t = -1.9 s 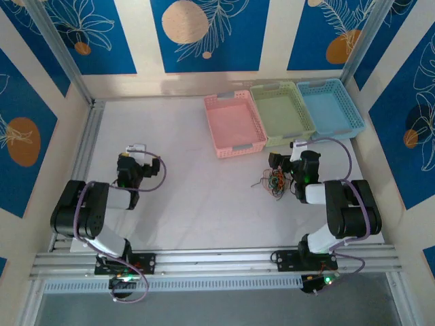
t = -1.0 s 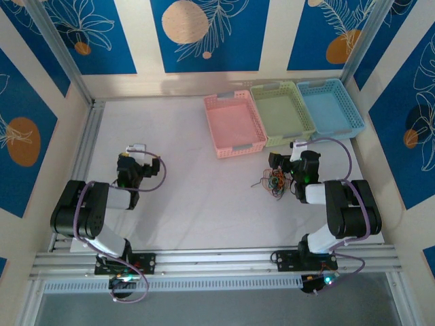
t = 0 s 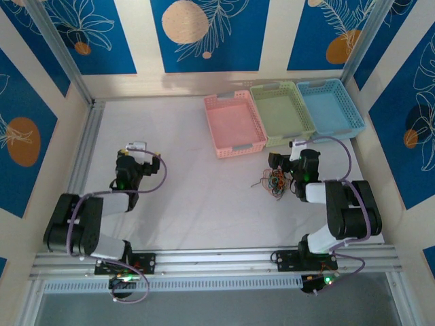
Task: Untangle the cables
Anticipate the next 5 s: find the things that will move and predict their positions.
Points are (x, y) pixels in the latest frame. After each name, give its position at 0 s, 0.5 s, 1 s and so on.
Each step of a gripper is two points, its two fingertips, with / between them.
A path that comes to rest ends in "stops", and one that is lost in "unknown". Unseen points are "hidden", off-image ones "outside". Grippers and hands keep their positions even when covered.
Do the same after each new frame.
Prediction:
pink plastic basket: (234, 124) (234, 124) (234, 124) (233, 124) (221, 121) (205, 119) (193, 117) (188, 117) (184, 116) stops
green plastic basket: (281, 114) (281, 114) (281, 114) (281, 114) (269, 114) (254, 114) (242, 114) (238, 114) (235, 114) stops
blue plastic basket: (330, 111) (330, 111) (330, 111) (329, 111) (319, 113) (305, 116) (293, 117) (289, 117) (284, 117) stops
robot's left gripper: (131, 150)/(155, 153) (125, 141)/(150, 140) (127, 150)/(152, 147) (128, 151)/(152, 147) stops
robot's right gripper: (273, 152)/(295, 151) (285, 132)/(308, 136) (293, 106)/(310, 114) (302, 107)/(319, 112) (295, 116)/(304, 118) (269, 122)/(279, 123) (254, 121)/(263, 122) (247, 117)/(258, 118) (263, 115)/(278, 117) (267, 164)/(280, 168) (269, 175)/(289, 182)

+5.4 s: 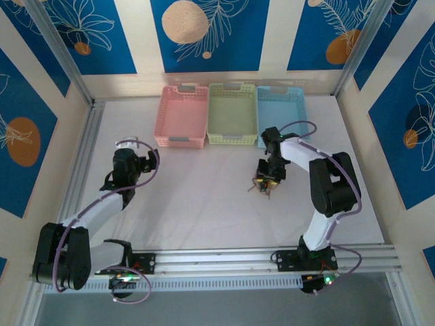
orange cable: (266, 181) (215, 177) (205, 173) (206, 169) (206, 168) (206, 168) (206, 168) (206, 168) (206, 168) (203, 170) (203, 171)
green cable: (266, 184) (215, 180) (205, 176) stops
black cable: (266, 183) (215, 178) (206, 175) stops
robot's left gripper: (128, 154)/(152, 150) (130, 154)/(154, 151) (147, 152)/(167, 152) (171, 157)/(187, 161) (177, 157)/(191, 161) (179, 159)/(194, 162) (192, 163)/(204, 168) (200, 163)/(212, 169) (201, 166)/(208, 169) (201, 165)/(201, 165) (202, 166)/(202, 166)
robot's right gripper: (260, 180)/(269, 182) (209, 175)/(210, 175) (201, 174)/(212, 171) (216, 156)/(226, 155) (211, 162)/(219, 160) (209, 162)/(217, 160) (212, 157)/(219, 157) (215, 157)/(222, 157) (215, 158)/(222, 158) (215, 158)/(222, 159) (206, 162)/(212, 161)

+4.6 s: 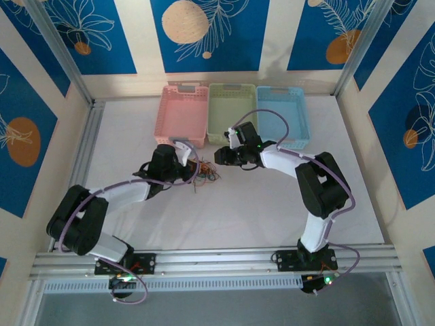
orange cable: (203, 170) (203, 171) (203, 172) (203, 172) (203, 172) (203, 172) (203, 171) (205, 166) (203, 164) (195, 163) (194, 163)
green cable: (203, 174) (203, 175) (203, 175) (203, 175) (203, 175) (203, 175) (203, 175) (198, 172) (190, 170) (181, 164) (179, 163)
black cable: (205, 173) (205, 173) (205, 174) (205, 174) (205, 174) (205, 174) (205, 174) (200, 170) (193, 168) (183, 162) (181, 160)
robot's left gripper: (201, 165)/(201, 165) (202, 166)/(202, 166) (202, 166)/(203, 166) (202, 166)/(203, 166) (202, 166)/(203, 166) (202, 166)/(203, 166) (200, 165)/(201, 165) (185, 160)/(186, 160) (172, 158)/(172, 158) stops
robot's right gripper: (215, 159)/(221, 159) (205, 161)/(211, 160) (204, 162)/(211, 161) (206, 164)/(208, 163) (203, 165)/(211, 163) (204, 165)/(207, 164) (209, 164)/(210, 164) (257, 152)/(257, 152) (280, 157)/(280, 157) (273, 151)/(281, 157) (202, 148)/(210, 148)

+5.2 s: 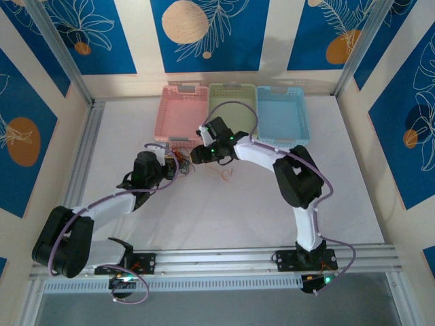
orange cable: (194, 163) (194, 164) (210, 163) (239, 162) (239, 163) (239, 165) (236, 167) stops
green cable: (179, 163) (179, 163) (192, 163) (207, 166) (195, 170) (193, 170) (191, 173) stops
black cable: (181, 160) (181, 160) (195, 160) (211, 162) (198, 164) (196, 165) (195, 167) stops
robot's left gripper: (174, 159)/(175, 159) (175, 159)/(175, 159) (174, 159)/(175, 159) (169, 158)/(170, 158) (160, 158)/(160, 158) (148, 160)/(148, 160) (154, 160)/(154, 160) stops
robot's right gripper: (193, 159)/(202, 156) (199, 163)/(202, 162) (233, 153)/(233, 153) (285, 158)/(285, 158) (289, 159)/(289, 159) (303, 168)/(303, 169) (285, 151)/(291, 158) (260, 138)/(270, 144) (237, 161)/(246, 164) (237, 153)/(248, 156) (238, 166)/(247, 170)

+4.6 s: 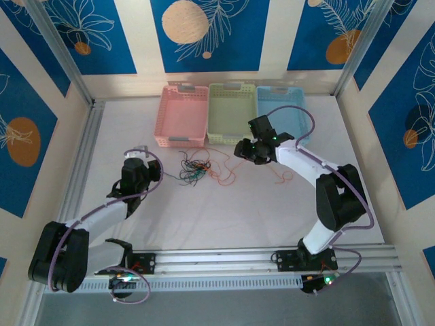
orange cable: (234, 168) (234, 168) (234, 168) (242, 171) (250, 175) (249, 175) (247, 176) (244, 180) stops
green cable: (191, 174) (191, 174) (191, 174) (186, 172) (181, 170) (178, 164) stops
black cable: (194, 168) (194, 168) (194, 168) (190, 166) (187, 163) (183, 160) stops
robot's left gripper: (156, 161)/(156, 161) (156, 161)/(156, 161) (156, 161)/(157, 161) (154, 161)/(154, 161) (142, 162)/(142, 162) (144, 164)/(145, 163) (148, 164)/(149, 164) stops
robot's right gripper: (239, 153)/(249, 156) (237, 166)/(246, 170) (234, 165)/(237, 166) (278, 155)/(279, 155) (306, 169)/(306, 169) (283, 152)/(292, 160) (234, 156)/(244, 158) (229, 166)/(241, 167) (229, 167)/(241, 166) (234, 168)/(245, 168) (234, 170)/(240, 171)

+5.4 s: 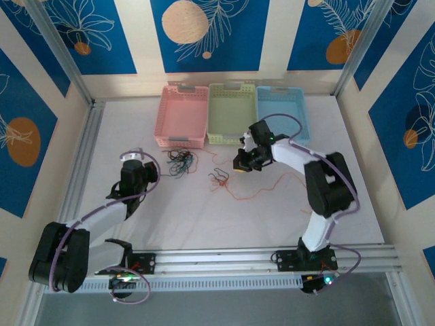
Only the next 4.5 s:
orange cable: (243, 181) (244, 179) (243, 179) (242, 179) (242, 179) (241, 179) (246, 172) (246, 169) stops
green cable: (178, 164) (178, 164) (178, 164) (178, 164) (178, 164) (178, 164) (180, 164) (184, 165) (187, 166) (190, 166)
black cable: (183, 160) (183, 160) (183, 160) (183, 160) (183, 160) (183, 160) (185, 159) (188, 159) (190, 160) (192, 160)
robot's left gripper: (151, 163)/(151, 163) (151, 158)/(166, 156) (180, 157)/(191, 162) (207, 164)/(218, 175) (215, 172)/(221, 179) (214, 173)/(215, 173) (196, 163)/(196, 164) (184, 160)/(184, 160) (172, 157)/(173, 157) (154, 157)/(154, 157)
robot's right gripper: (234, 168)/(234, 168) (226, 156)/(226, 156) (223, 156)/(223, 156) (217, 160)/(217, 160) (216, 160)/(216, 160) (217, 159)/(217, 159) (256, 151)/(257, 151) (268, 150)/(268, 150) (282, 153)/(282, 154) (294, 159)/(294, 159)

